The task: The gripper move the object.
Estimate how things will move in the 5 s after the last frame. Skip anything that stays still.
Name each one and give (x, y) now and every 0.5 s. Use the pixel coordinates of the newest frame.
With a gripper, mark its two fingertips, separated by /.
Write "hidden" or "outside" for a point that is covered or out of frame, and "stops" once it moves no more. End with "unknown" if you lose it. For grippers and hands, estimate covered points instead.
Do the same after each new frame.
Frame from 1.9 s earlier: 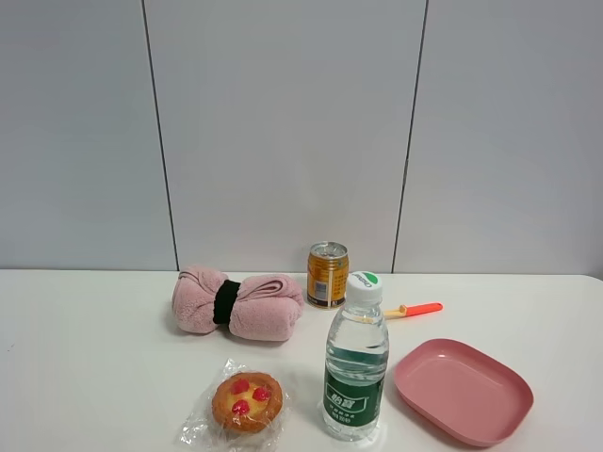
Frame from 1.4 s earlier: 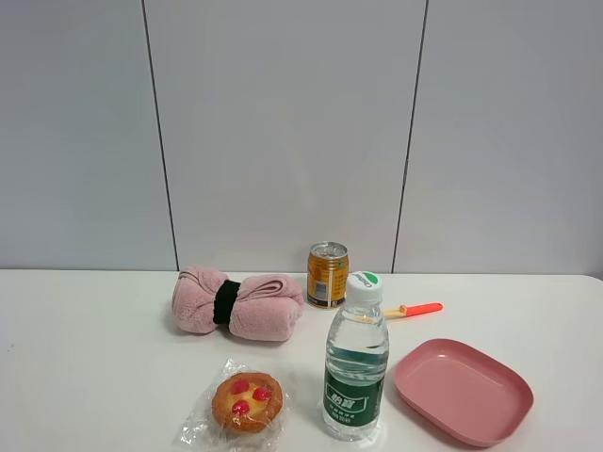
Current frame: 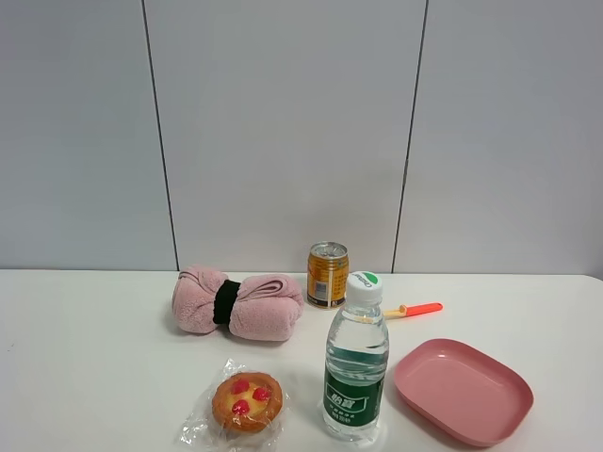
rolled pink towel with black band: (237, 304) (237, 304) (237, 304) (237, 304) (237, 304) (237, 304) (237, 305) (238, 305) (239, 304) (224, 266) (232, 136)
black robot gripper: outside outside outside (227, 110)/(271, 71) (220, 199)/(258, 159) (226, 269)/(258, 229) (233, 309)/(259, 272) (239, 325)/(256, 298) (242, 321)/(252, 304) (227, 284)/(238, 267) (238, 154)/(250, 135)

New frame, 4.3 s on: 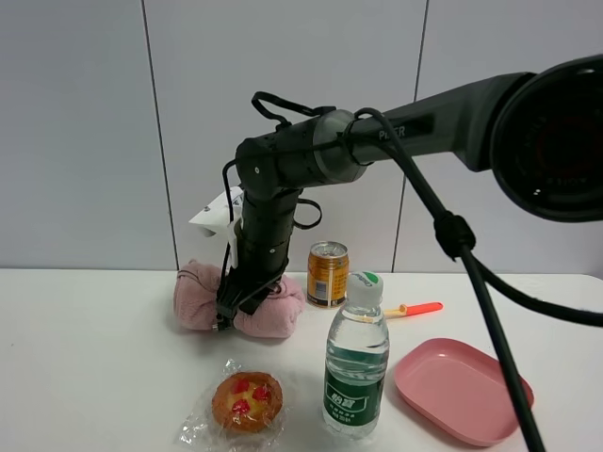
rolled pink towel with black band: (239, 301) (214, 192) (264, 36) (354, 19) (460, 218) (477, 294) (481, 315) (487, 352) (484, 373) stops
black robot gripper: (242, 318)/(253, 301) (219, 211)/(231, 193) (270, 53)/(285, 30) (349, 32)/(361, 10) (451, 235)/(462, 212) (474, 312)/(483, 288) (479, 336)/(489, 312) (488, 373)/(498, 347) (486, 391)/(500, 359) (495, 356)/(521, 310) (572, 227)/(601, 183)

